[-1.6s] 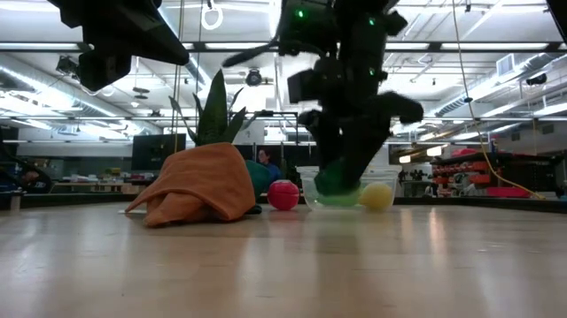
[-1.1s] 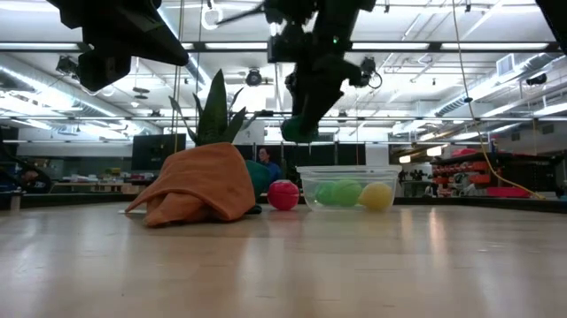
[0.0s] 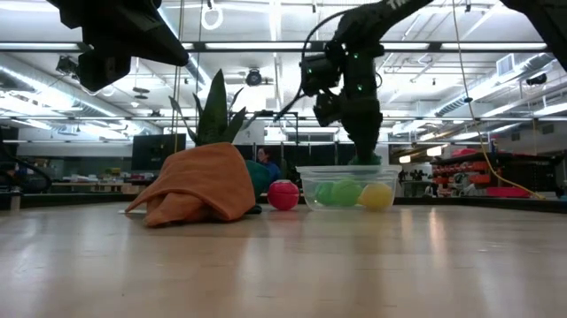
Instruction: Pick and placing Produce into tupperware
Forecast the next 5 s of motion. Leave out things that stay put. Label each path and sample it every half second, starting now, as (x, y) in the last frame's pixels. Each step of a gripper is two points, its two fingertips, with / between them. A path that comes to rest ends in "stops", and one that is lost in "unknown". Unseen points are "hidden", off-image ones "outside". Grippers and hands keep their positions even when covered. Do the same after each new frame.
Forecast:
dark green toy fruit: (365, 167) (366, 177) (366, 188) stops
robot's left gripper: (182, 61)/(183, 58) (182, 62)/(183, 58) (182, 61)/(183, 58) (179, 59)/(180, 56) (177, 59)/(178, 54) (173, 65)/(174, 61) (173, 66)/(173, 63) (173, 66)/(174, 64) (174, 66)/(174, 64) (173, 68)/(174, 65) (184, 61)/(185, 58)
robot's right gripper: (364, 166)/(364, 168) (370, 181)/(371, 182) (364, 170)/(364, 172) (333, 118)/(336, 124) (286, 76)/(290, 87) (279, 79)/(284, 91) (282, 126)/(281, 130) (282, 141)/(283, 141) (280, 158)/(281, 156) (279, 175)/(281, 171) (291, 160)/(293, 158)

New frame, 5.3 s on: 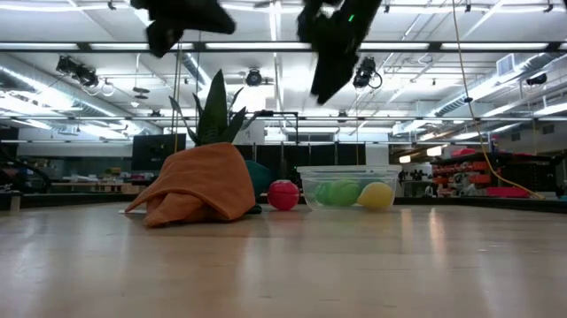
robot's left gripper: (229, 31)/(229, 29) (264, 51)/(265, 46) (296, 85)/(300, 81) (289, 113)/(294, 117) (281, 125)/(288, 130) (280, 140)/(285, 146) (277, 153)/(282, 160) (284, 156)/(289, 162) (283, 169)/(287, 178) (278, 176)/(283, 186) (272, 179)/(277, 188)
robot's right gripper: (312, 101)/(316, 108) (373, 8)/(377, 34) outside/(429, 22) (476, 63)/(461, 81) (533, 103)/(500, 111) (482, 120)/(449, 106) (450, 109)/(418, 86) (456, 110)/(422, 90) (457, 109)/(423, 92) stops

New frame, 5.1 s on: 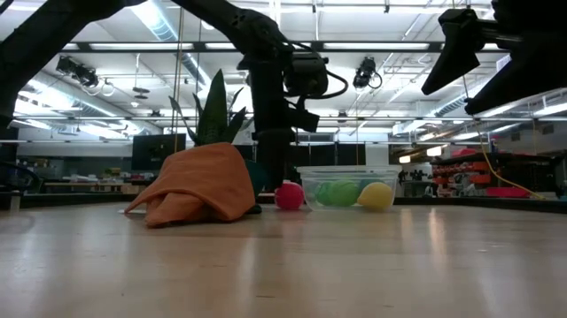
dark green toy fruit: (367, 192) (367, 192) (367, 192) (367, 192) (367, 192) (367, 192) (371, 192) (376, 192) stops
red toy apple: (289, 196) (289, 196) (289, 196) (288, 196) (287, 197) (286, 197) (290, 176) (294, 156) (300, 141) (314, 149) (328, 156)
robot's left gripper: (274, 179)/(278, 188) (283, 180)/(281, 187) (289, 182)/(288, 186) (289, 191)/(287, 195) (291, 191)/(290, 194) (289, 204)/(286, 207) (281, 203)/(278, 206) (280, 169)/(277, 170) (307, 146)/(311, 144) (338, 138)/(347, 134) (337, 159)/(347, 157)

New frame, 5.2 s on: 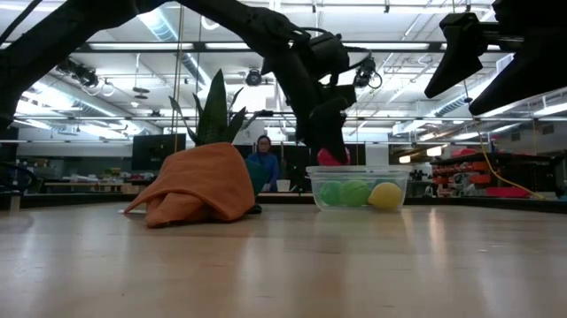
red toy apple: (334, 159) (333, 162) (333, 162) (329, 172) (328, 189) stops
robot's left gripper: (335, 166)/(345, 165) (334, 168)/(343, 167) (334, 168)/(344, 167) (331, 180)/(340, 179) (334, 178)/(345, 177) (334, 152)/(344, 151) (336, 121)/(344, 116) (360, 82)/(360, 81) (358, 15)/(358, 15) outside outside
robot's right gripper: (468, 112)/(430, 98) (468, 112)/(430, 99) (468, 112)/(431, 99) (468, 112)/(431, 99) (468, 112)/(431, 99) (468, 113)/(431, 100) (478, 126)/(443, 114) (501, 99)/(488, 99) (490, 41)/(490, 41) (478, 32)/(478, 32) (484, 32)/(484, 32)

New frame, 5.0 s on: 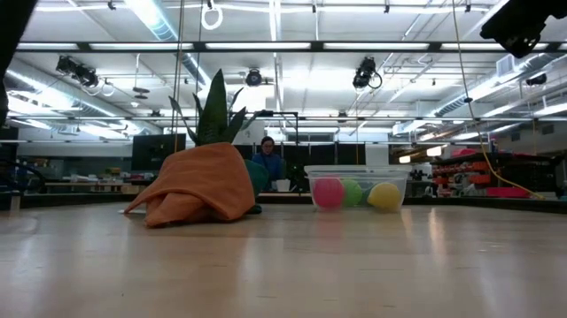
robot's left gripper: outside outside outside outside outside (151, 31)/(151, 31) (153, 75)/(153, 75) (150, 95)/(150, 94) stops
robot's right gripper: (484, 32)/(484, 32) (484, 34)/(484, 34) (480, 36)/(480, 36) (476, 38)/(476, 38) (475, 38)/(475, 38) (475, 38)/(475, 38) (475, 38)/(475, 38) (475, 38)/(475, 38) (473, 27)/(473, 27) outside (471, 29)/(471, 29)

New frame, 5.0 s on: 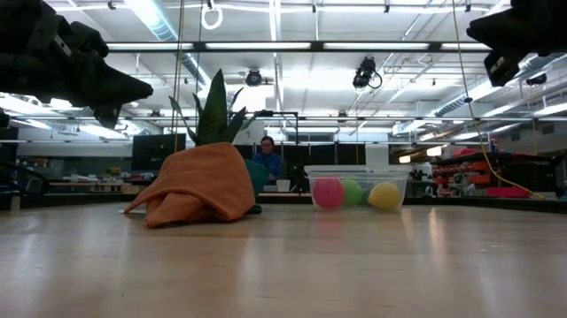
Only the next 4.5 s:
robot's right gripper: (471, 29)/(471, 29) (461, 50)/(461, 50) (448, 55)/(448, 55) (450, 73)/(450, 73) stops

